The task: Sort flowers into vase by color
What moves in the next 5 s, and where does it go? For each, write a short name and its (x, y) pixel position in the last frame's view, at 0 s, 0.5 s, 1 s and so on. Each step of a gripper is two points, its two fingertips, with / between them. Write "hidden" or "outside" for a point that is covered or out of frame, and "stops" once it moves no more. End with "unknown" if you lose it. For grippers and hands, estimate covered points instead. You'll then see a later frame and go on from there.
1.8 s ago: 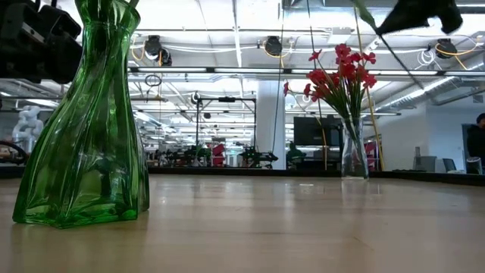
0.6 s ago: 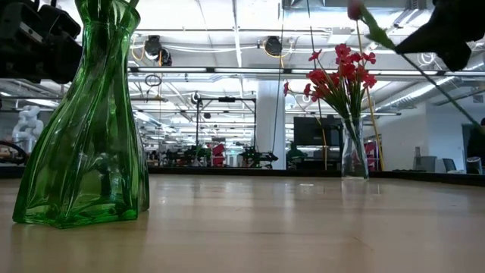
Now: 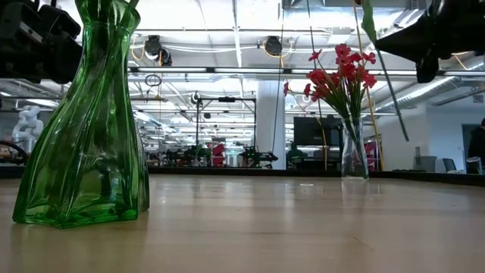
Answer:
red tulip with green stem: (381, 59) (371, 58) (363, 53) (358, 56) (358, 75) (358, 92) (357, 104) stops
robot's right gripper: (376, 45)/(376, 45) (368, 49)/(368, 49) (361, 44)/(361, 44) (355, 46)/(355, 46) (357, 70)/(357, 70) (353, 93)/(353, 93) (353, 106)/(353, 106) (351, 101)/(352, 102) (360, 97)/(363, 99) (368, 77)/(368, 78) (345, 70)/(345, 70)

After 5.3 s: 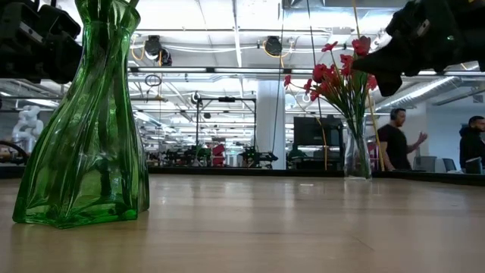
robot's right gripper: (350, 65)/(350, 65) (367, 74)/(367, 74) (384, 62)/(384, 62) (385, 68)/(385, 68) (381, 75)/(381, 75) stops

